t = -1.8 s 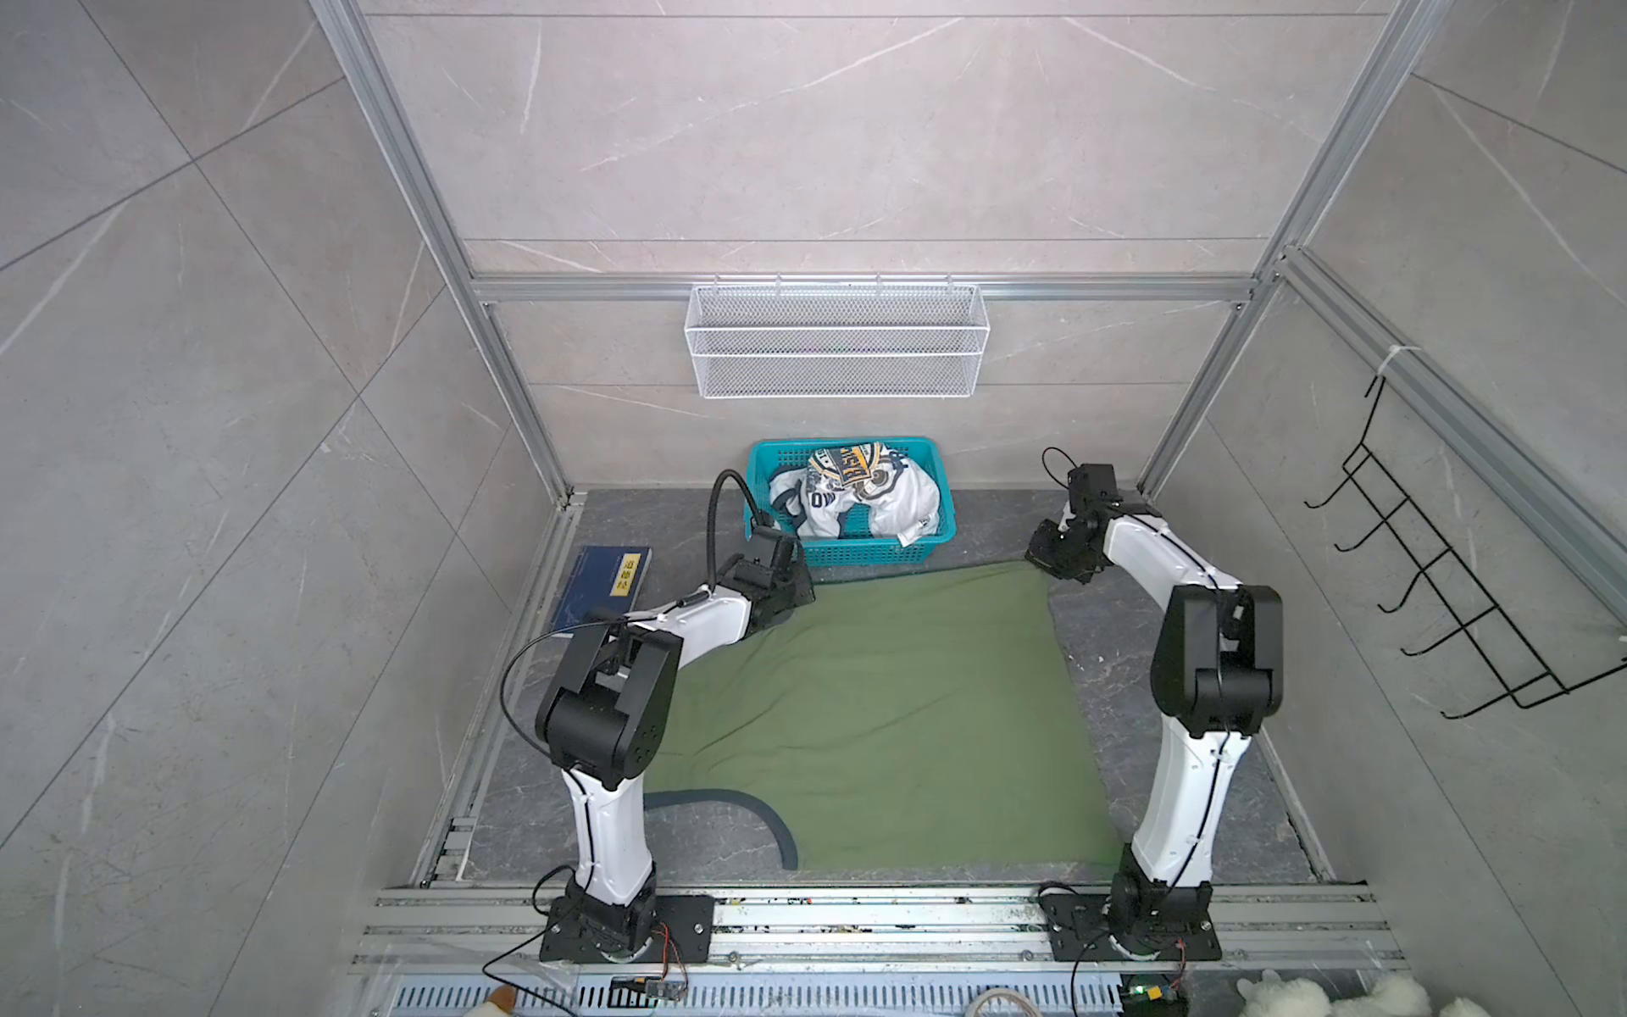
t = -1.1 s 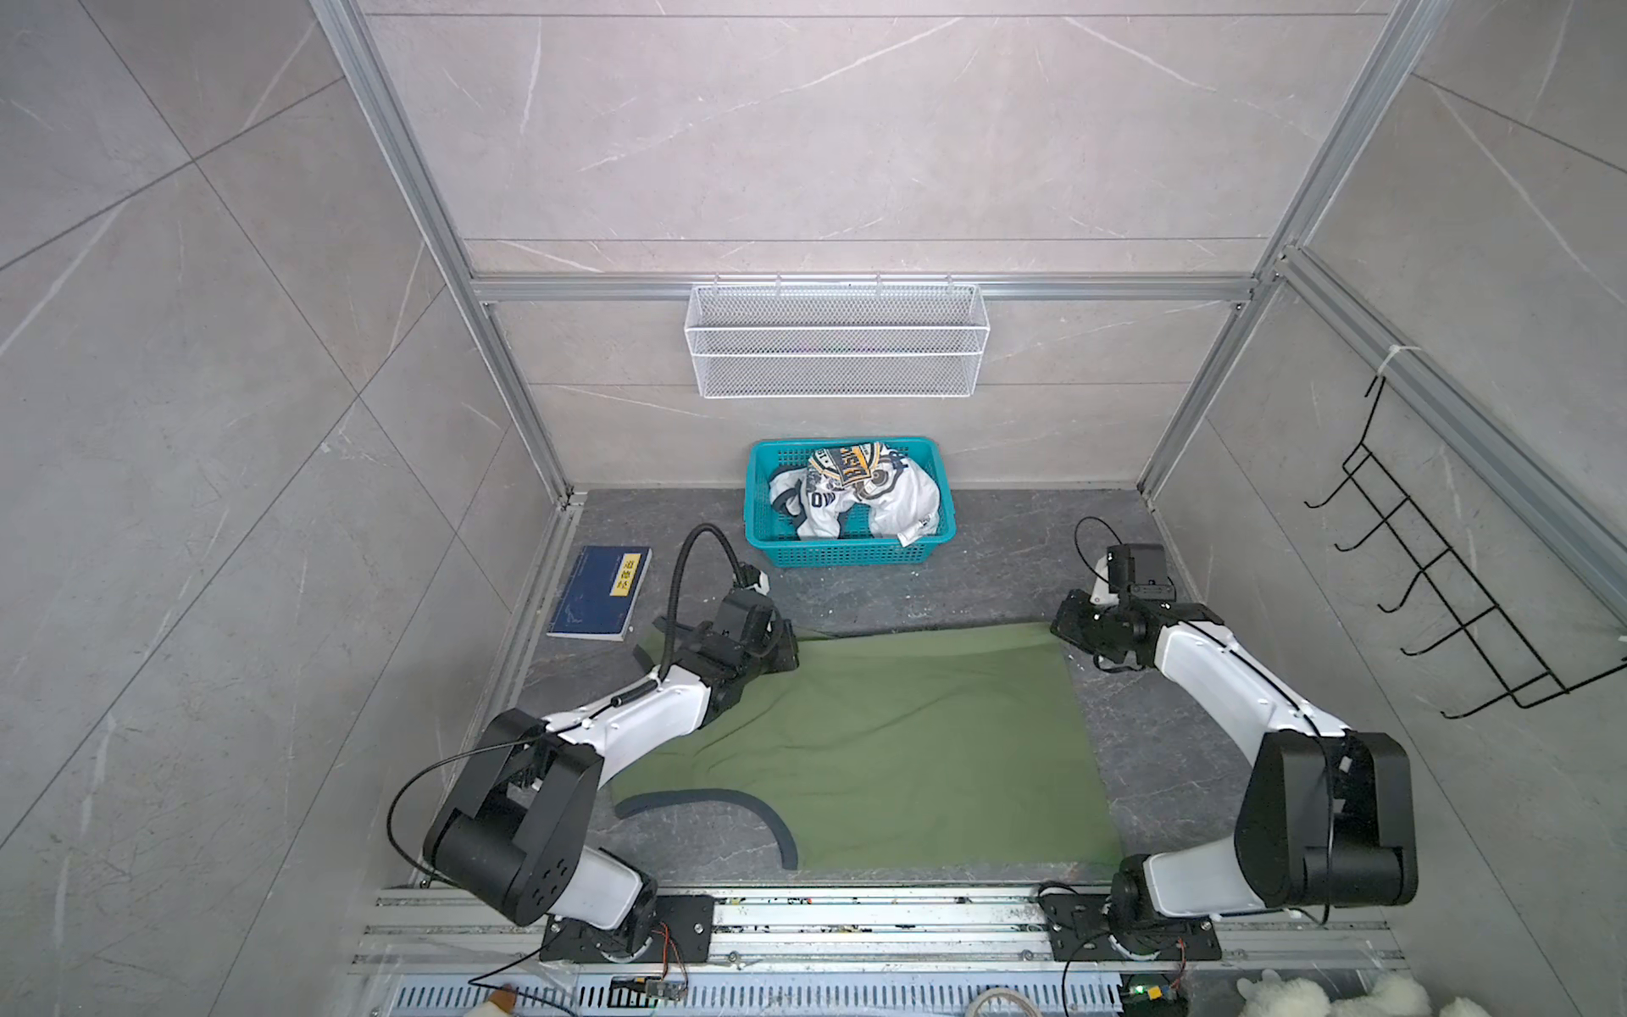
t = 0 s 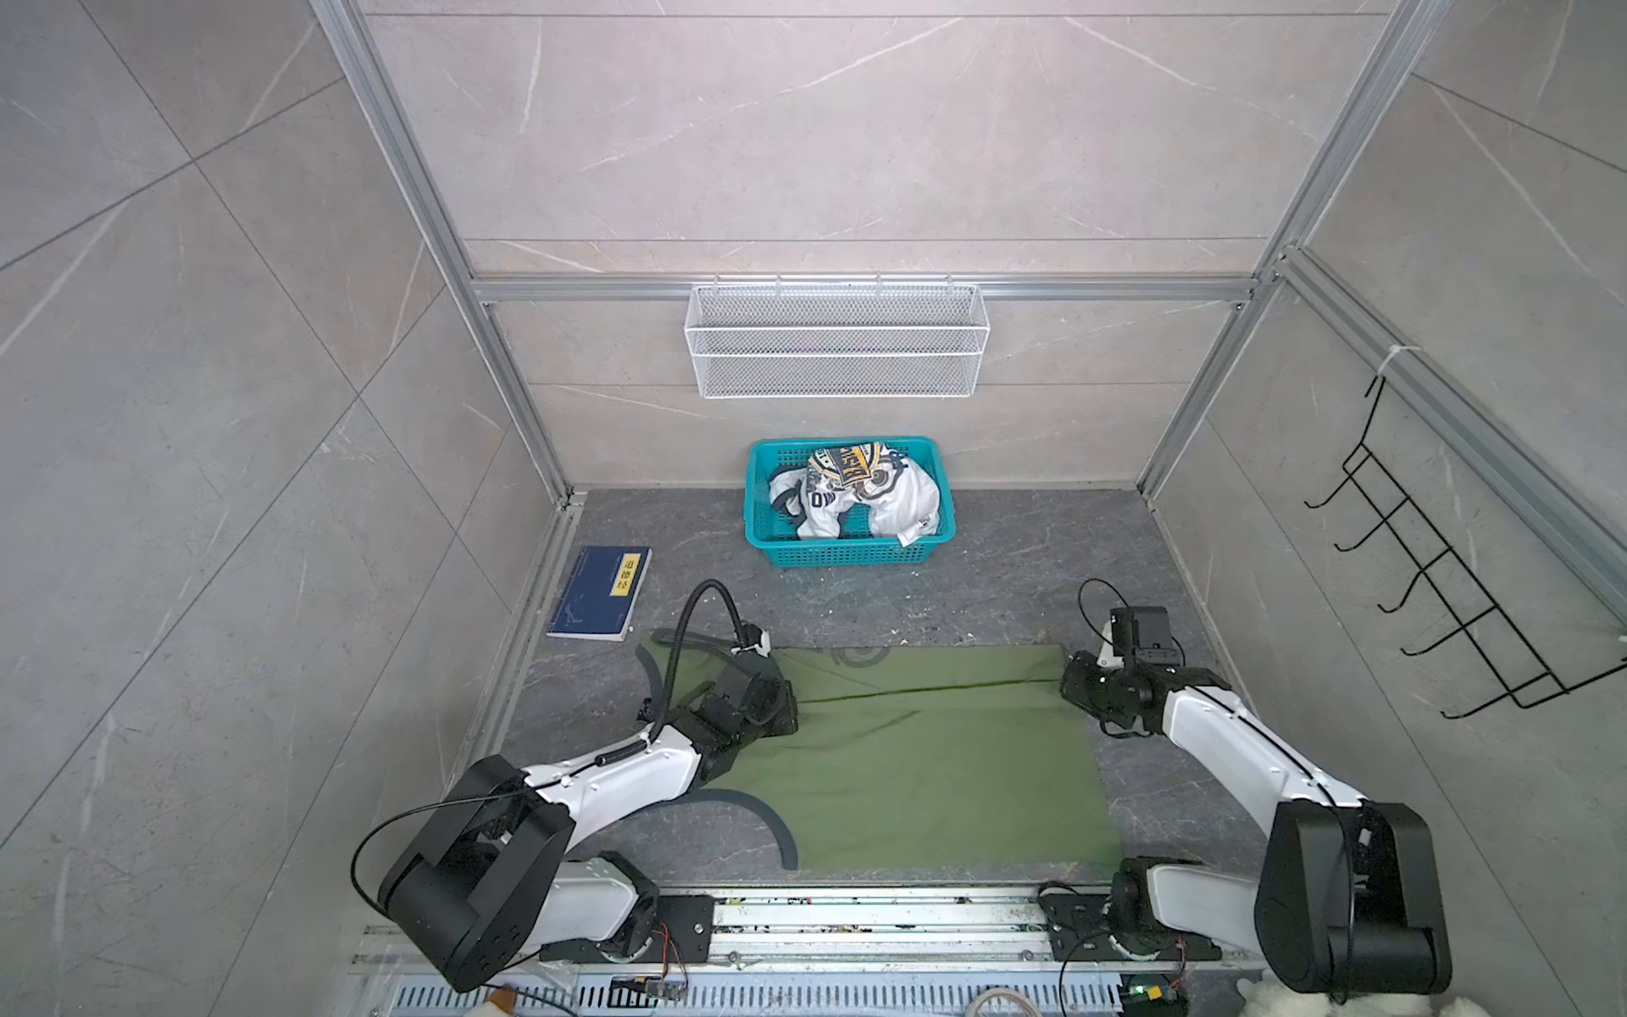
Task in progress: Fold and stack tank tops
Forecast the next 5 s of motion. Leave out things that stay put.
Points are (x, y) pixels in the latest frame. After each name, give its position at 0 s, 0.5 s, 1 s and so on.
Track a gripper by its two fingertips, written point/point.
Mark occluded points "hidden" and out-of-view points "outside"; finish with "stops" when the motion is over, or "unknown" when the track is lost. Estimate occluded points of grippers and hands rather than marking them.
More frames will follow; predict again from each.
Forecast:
robot's left gripper: (783, 696)/(786, 696) (715, 657)/(753, 647) (650, 659)/(675, 635) (661, 662)/(678, 646) (659, 655)/(672, 643) (665, 640)/(667, 640) (659, 634)/(659, 634) (654, 676)/(654, 676) (639, 686)/(639, 686) (631, 676)/(652, 657) (691, 686)/(712, 671)
robot's right gripper: (1064, 685)/(1075, 691) (1061, 652)/(1093, 670) (1031, 657)/(1062, 673) (1027, 658)/(1057, 674) (1023, 660)/(1052, 675) (1020, 662)/(1048, 677) (1020, 662)/(1049, 677) (1017, 672)/(1046, 688) (1024, 682)/(1053, 698) (1017, 652)/(1049, 667) (986, 659)/(1017, 673)

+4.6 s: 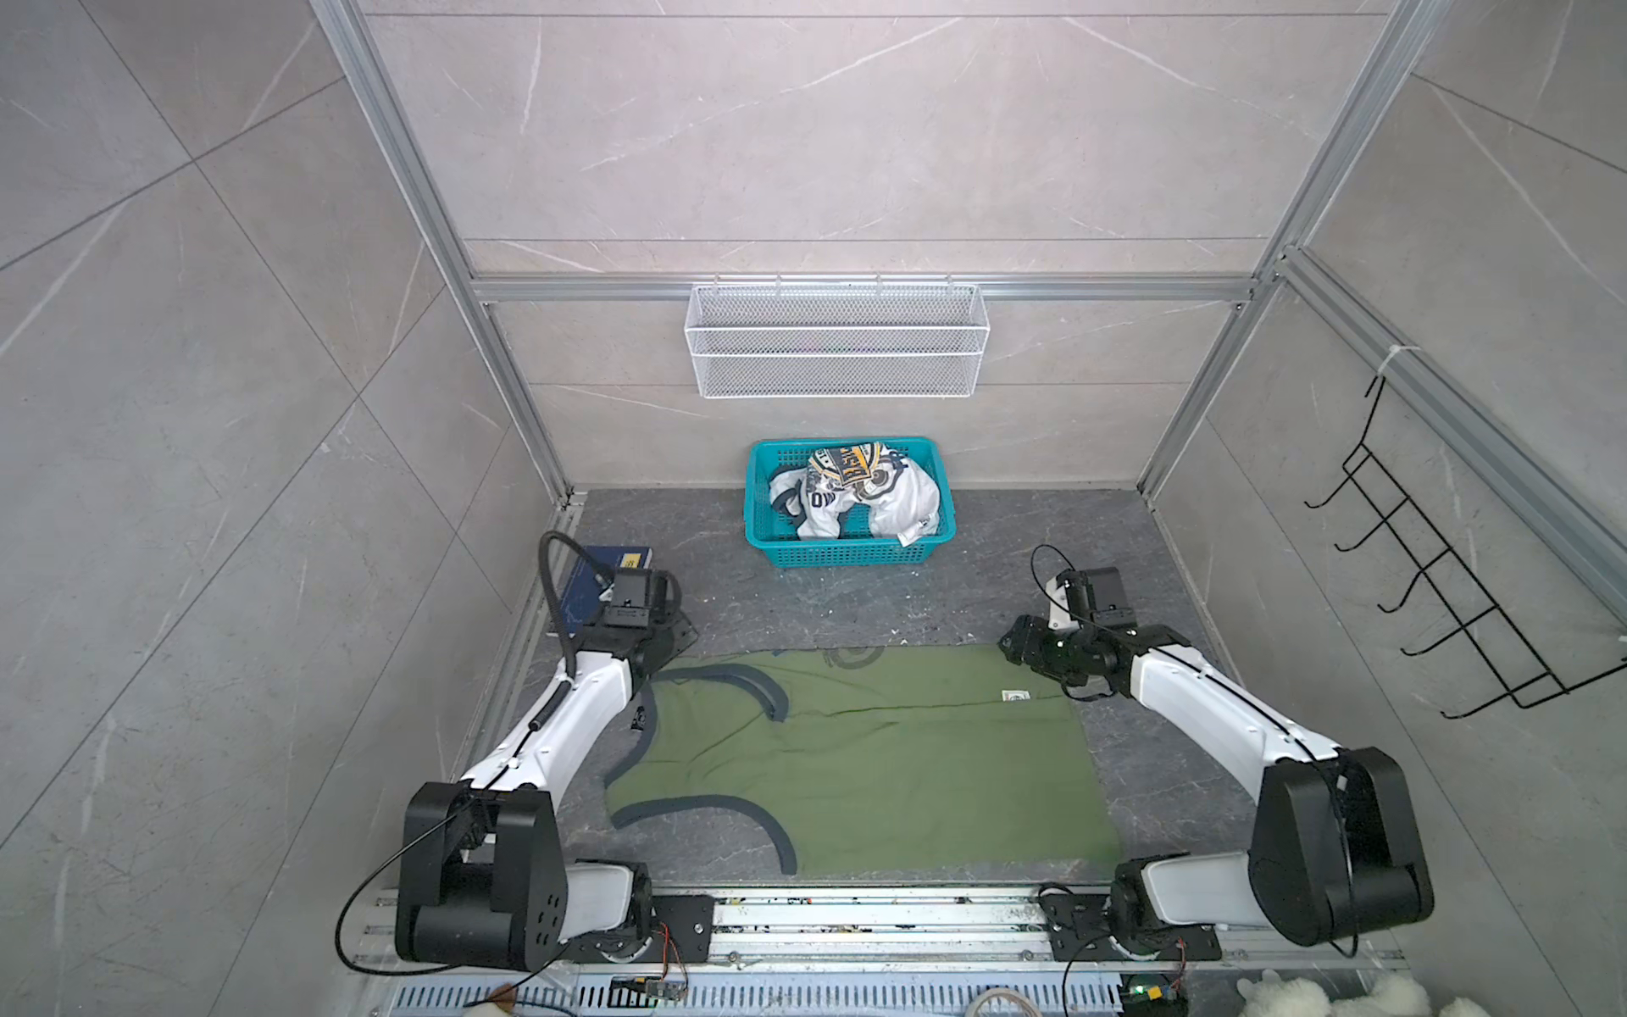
green tank top: (877, 760) (881, 734) (886, 707) (887, 694) (887, 694) (887, 694) (887, 694) (887, 693) (887, 692) (877, 677) (868, 662)
robot's left gripper: (656, 645)/(679, 627) (693, 686)/(714, 671) (711, 644)/(729, 630) (709, 633)/(737, 612) (728, 736)/(764, 721) (773, 811)/(810, 804) (795, 790)/(820, 784) (807, 776)/(819, 774) (815, 773)/(817, 772) (821, 721)/(823, 721) (812, 653)/(814, 652)
robot's right gripper: (1001, 644)/(1033, 657) (990, 658)/(1021, 673) (1002, 618)/(1030, 636) (1013, 601)/(1044, 621) (1048, 675)/(1084, 696) (1065, 716)/(1107, 750) (1086, 755)/(1129, 800) (1088, 778)/(1111, 803) (1095, 774)/(1096, 775) (1098, 724)/(1099, 724) (1075, 659)/(1075, 660)

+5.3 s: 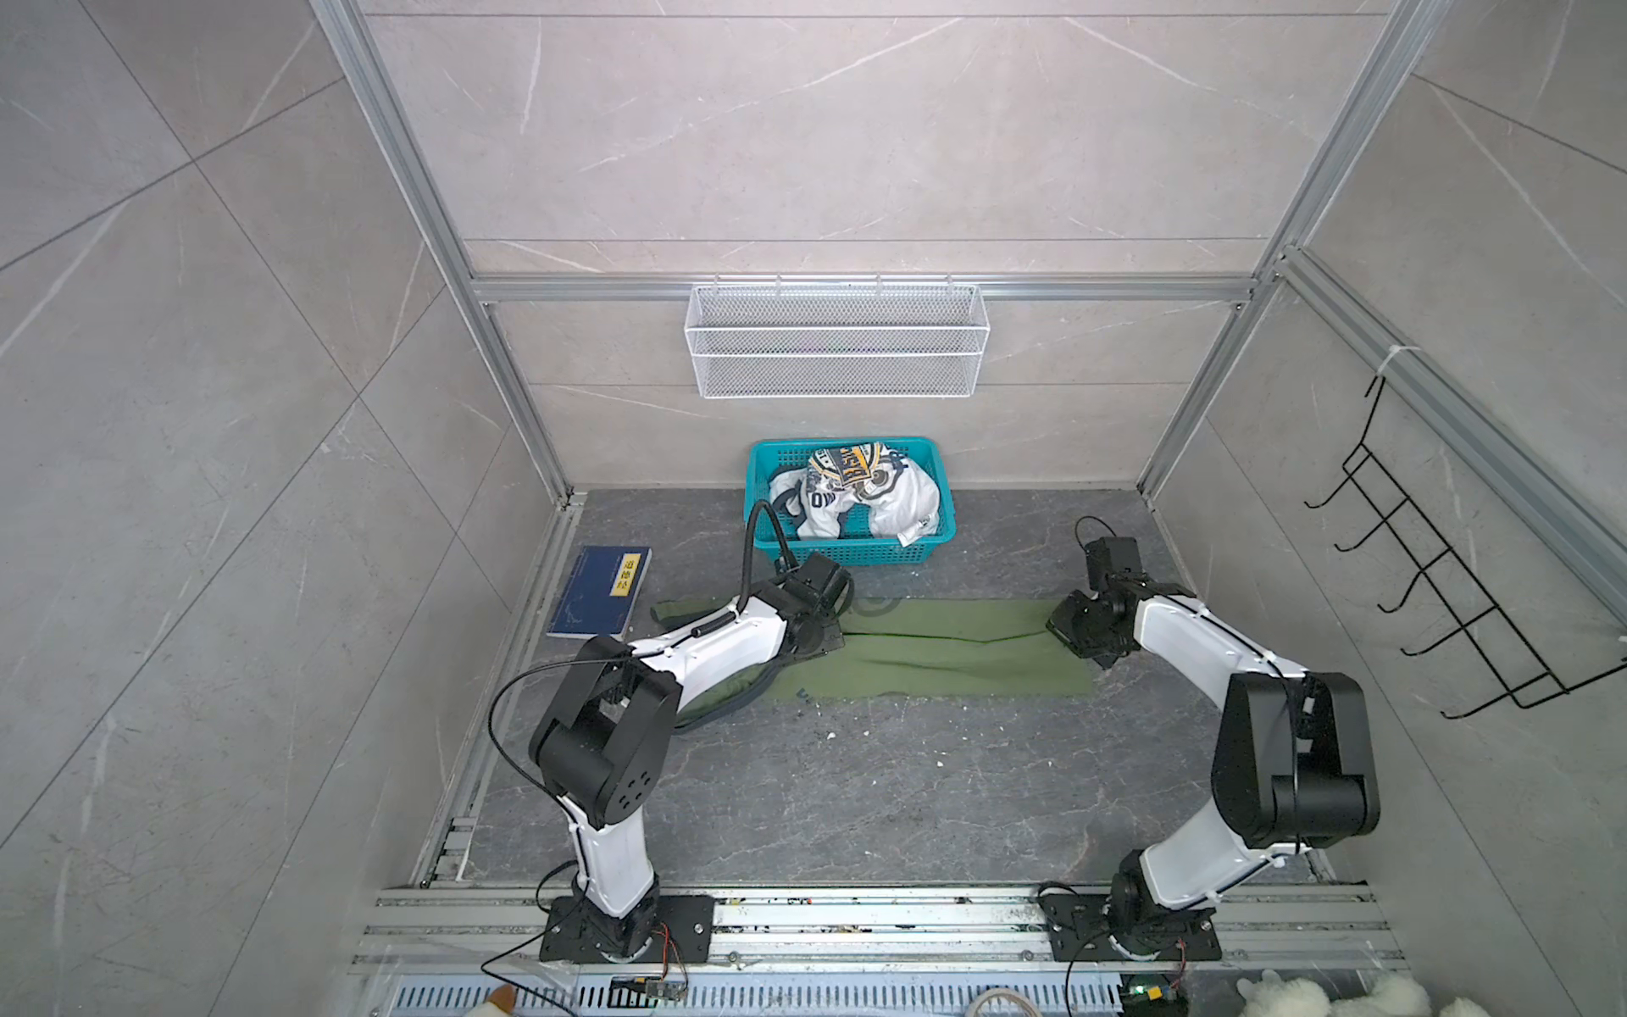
robot's left gripper: (812, 641)/(814, 640) (795, 635)/(814, 629) (811, 619)/(840, 614) (806, 636)/(834, 631) (679, 710)/(718, 694) (655, 731)/(690, 715) (670, 719)/(678, 715) (666, 667)/(667, 667) (652, 674)/(654, 672) (640, 677)/(675, 656) (804, 649)/(842, 640)
robot's right gripper: (1066, 638)/(1066, 639) (1047, 617)/(1074, 637) (1023, 616)/(1061, 634) (1007, 640)/(1043, 658) (1006, 643)/(1042, 662) (1003, 641)/(1039, 660) (1003, 640)/(1038, 659) (1008, 642)/(1044, 661) (1014, 651)/(1051, 669) (1020, 633)/(1060, 652) (987, 630)/(1025, 646)

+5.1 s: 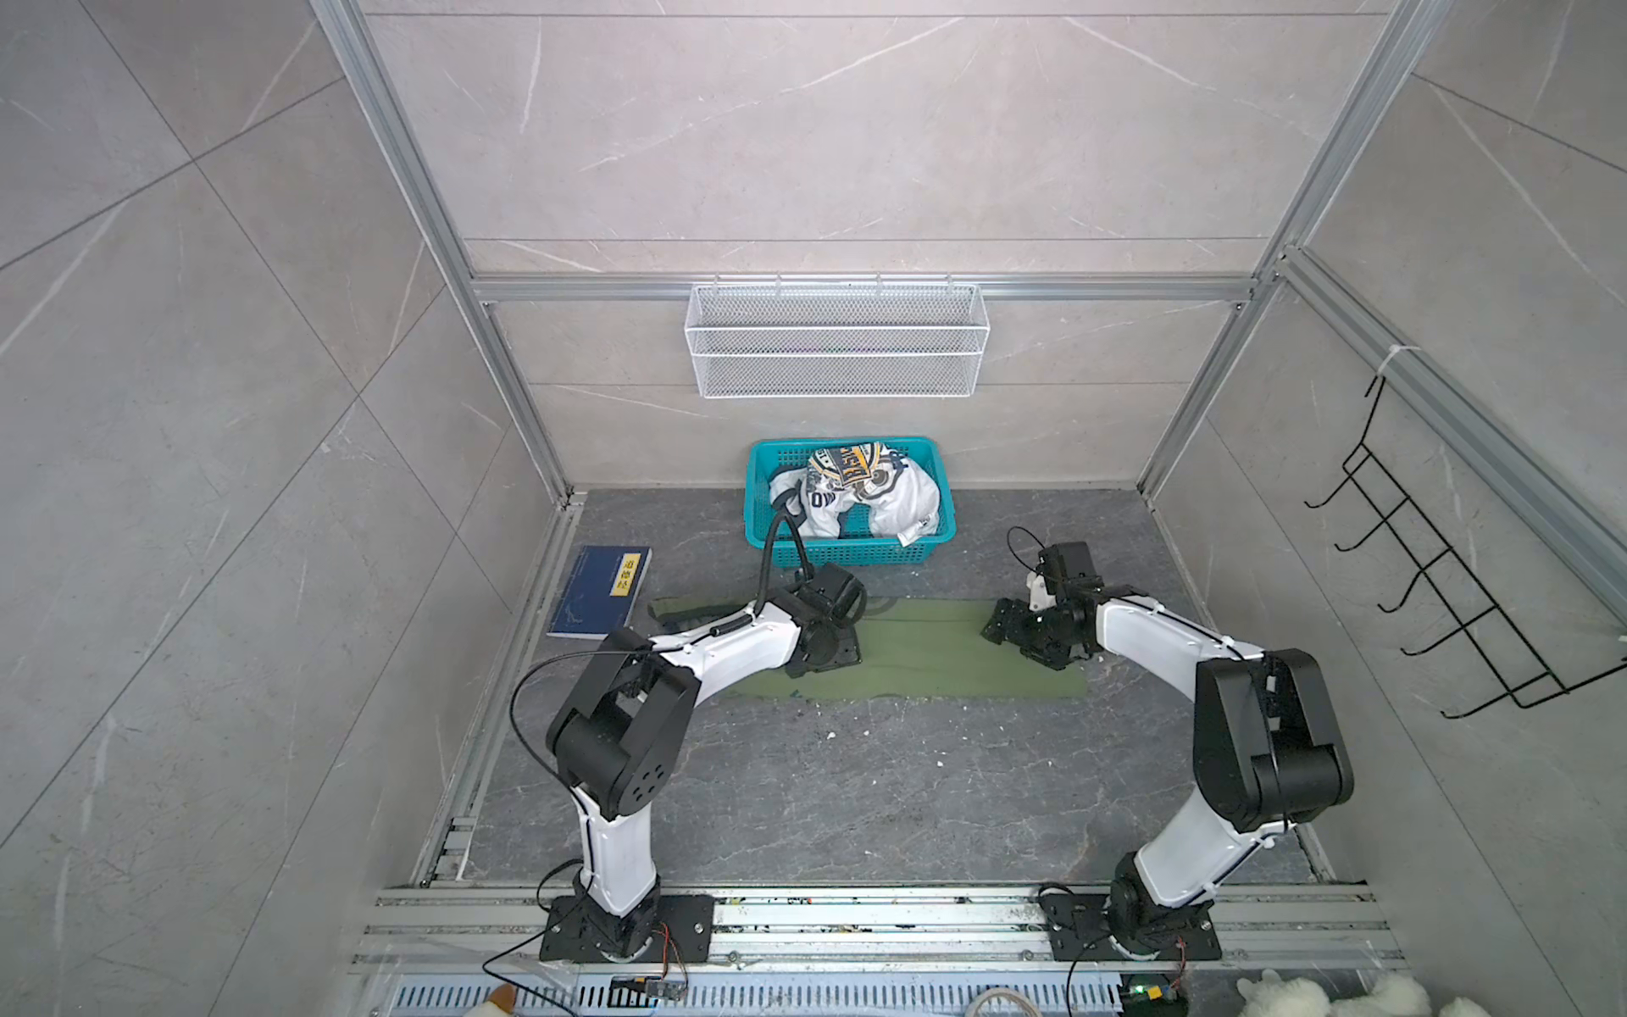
green tank top: (872, 648) (859, 646) (856, 646) (855, 647) (857, 653) (857, 654) (857, 657) (856, 663) (854, 672) stops
robot's left gripper: (811, 658)/(848, 650) (779, 664)/(813, 651) (779, 659)/(814, 646) (786, 658)/(820, 648) (780, 676)/(816, 668) (719, 689)/(753, 671) (678, 676)/(710, 655) (661, 656)/(682, 640) (659, 627)/(681, 613) (654, 618)/(687, 597) (757, 616)/(798, 607)
robot's right gripper: (984, 633)/(1023, 650) (1004, 634)/(1042, 655) (984, 622)/(1025, 638) (989, 662)/(1030, 681) (1003, 672)/(1046, 693) (982, 644)/(1026, 659) (979, 659)/(1023, 671) (977, 686)/(1022, 698) (968, 723)/(1013, 735) (976, 717)/(1026, 728) (1029, 713)/(1073, 738)

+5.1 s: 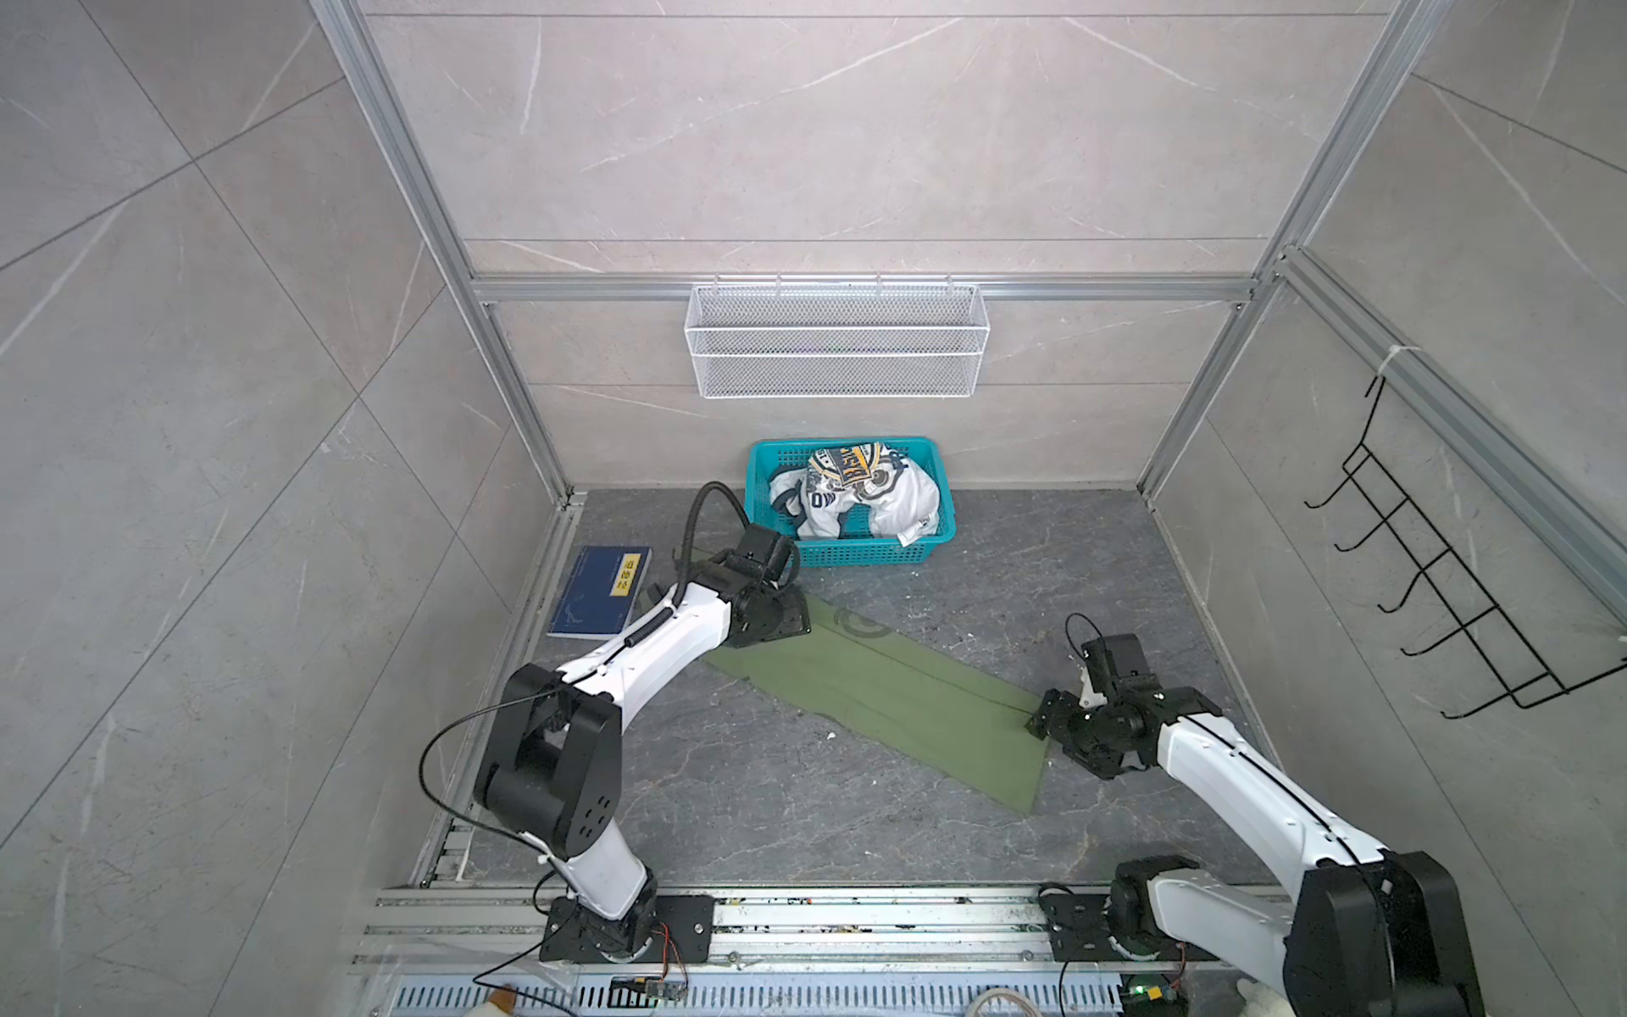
robot's left gripper: (762, 627)/(803, 619) (789, 647)/(827, 642) (793, 657)/(830, 653) (824, 678)/(862, 679) (852, 688)/(889, 687) (818, 700)/(856, 694) (796, 713)/(833, 705) (787, 719)/(824, 710) (798, 689)/(836, 682) (815, 682)/(851, 676) (831, 669)/(855, 666)
robot's right gripper: (1029, 727)/(1070, 753) (1017, 748)/(1038, 765) (1032, 750)/(1033, 751) (1067, 701)/(1068, 702) (1034, 658)/(1036, 658) (928, 654)/(929, 654) (876, 651)/(877, 651) (848, 650)/(870, 649) (879, 626)/(912, 625) (941, 673)/(977, 676) (957, 690)/(993, 697)

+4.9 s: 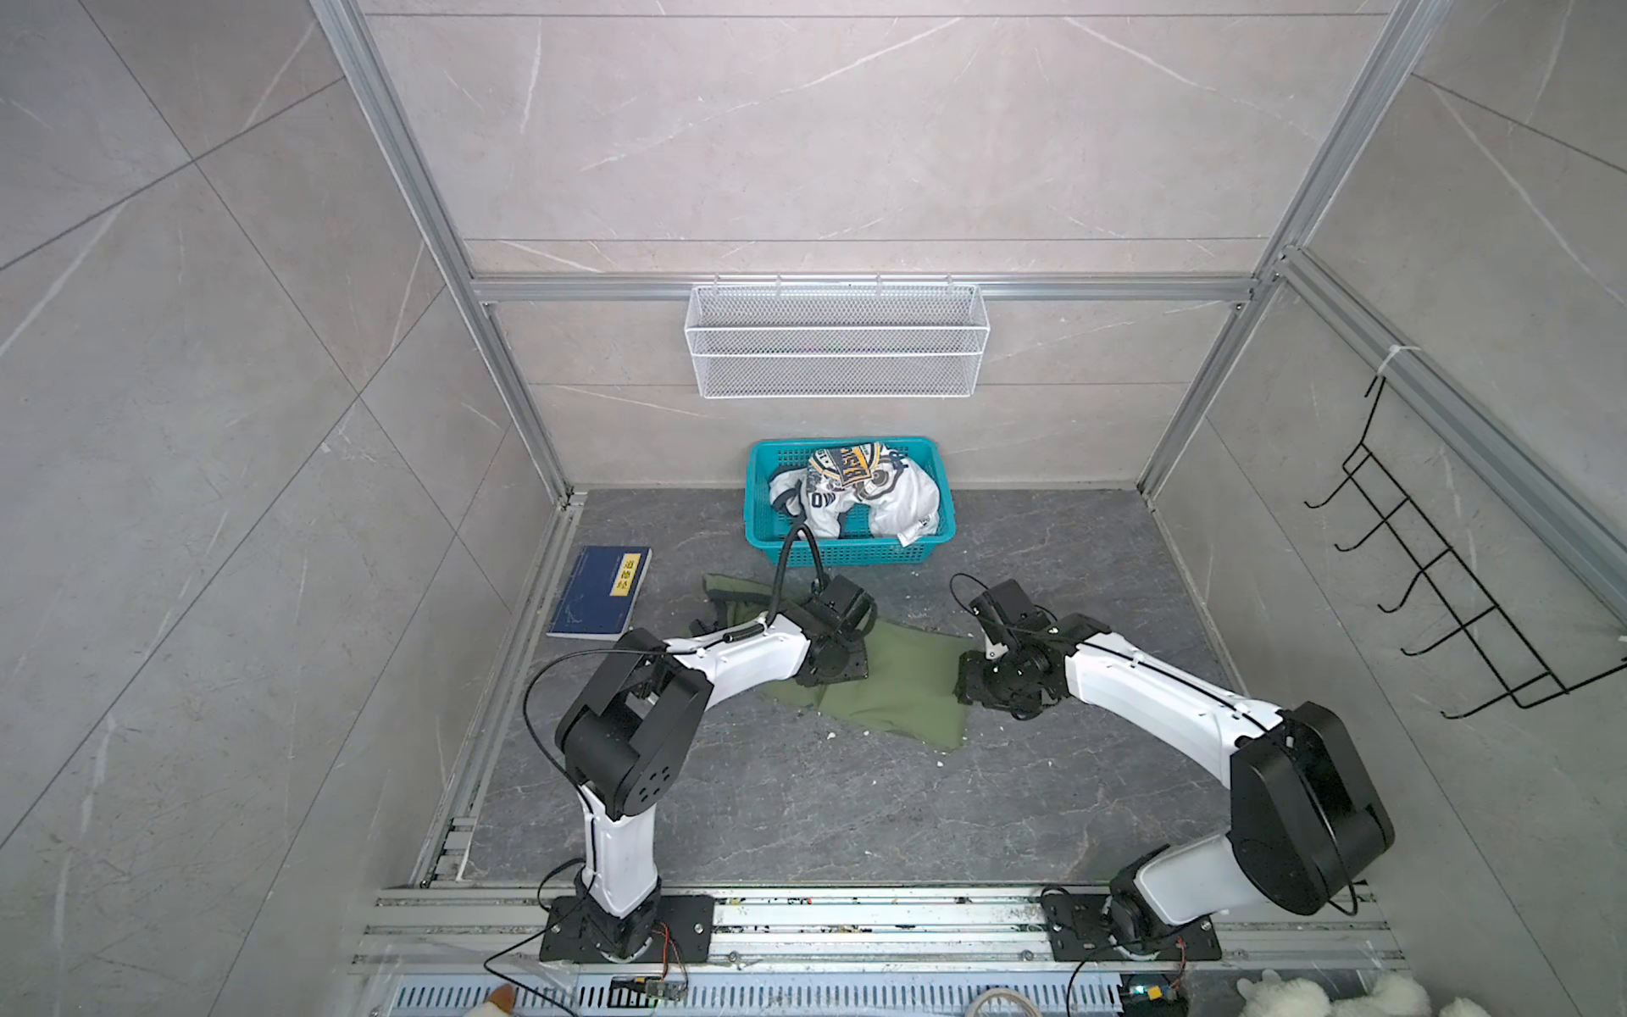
green tank top: (836, 664) (836, 664) (825, 659) (814, 655) (808, 652) (806, 654) (787, 695) (779, 721) stops
robot's left gripper: (829, 669)/(858, 664) (844, 662)/(849, 661) (840, 648)/(840, 648) (807, 627)/(810, 627) (754, 671)/(786, 664) (762, 681)/(792, 671) (708, 701)/(739, 690) (679, 704)/(713, 687) (703, 751)/(733, 731) (716, 745)/(737, 731) (727, 738)/(728, 738)
robot's right gripper: (957, 692)/(994, 698) (957, 693)/(993, 700) (960, 691)/(996, 698) (948, 687)/(988, 695) (887, 639)/(925, 638) (875, 663)/(912, 657) (851, 749)/(890, 739) (791, 747)/(834, 733) (792, 696)/(822, 687) (792, 706)/(811, 699) (801, 701)/(803, 701)

